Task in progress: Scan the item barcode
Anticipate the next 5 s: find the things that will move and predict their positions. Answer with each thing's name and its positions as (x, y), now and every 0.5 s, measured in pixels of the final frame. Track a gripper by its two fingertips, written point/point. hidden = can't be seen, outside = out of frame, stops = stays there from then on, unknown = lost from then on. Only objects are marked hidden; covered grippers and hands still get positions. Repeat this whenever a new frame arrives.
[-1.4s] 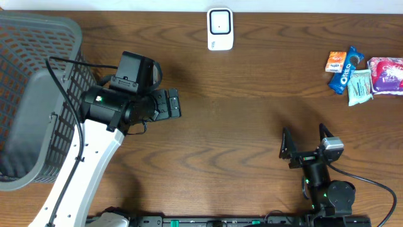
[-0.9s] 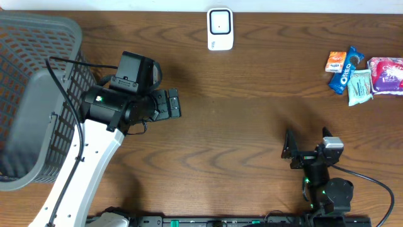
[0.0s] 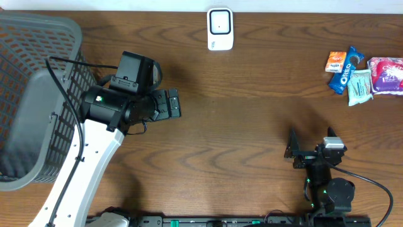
robot's left gripper: (144, 110)/(178, 105) (144, 110)/(178, 105) (144, 110)/(178, 105) (144, 110)/(177, 105) (140, 123)/(173, 121) (141, 137)/(171, 139) (143, 140)/(172, 148) (139, 136)/(168, 144) (124, 128)/(155, 134) (110, 128)/(143, 130) (105, 129)/(138, 129)

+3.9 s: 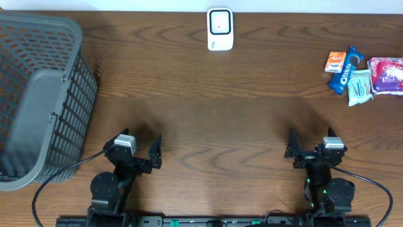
robot's left gripper: (127, 129)/(158, 135) (112, 128)/(144, 130) (107, 128)/(140, 130) stops

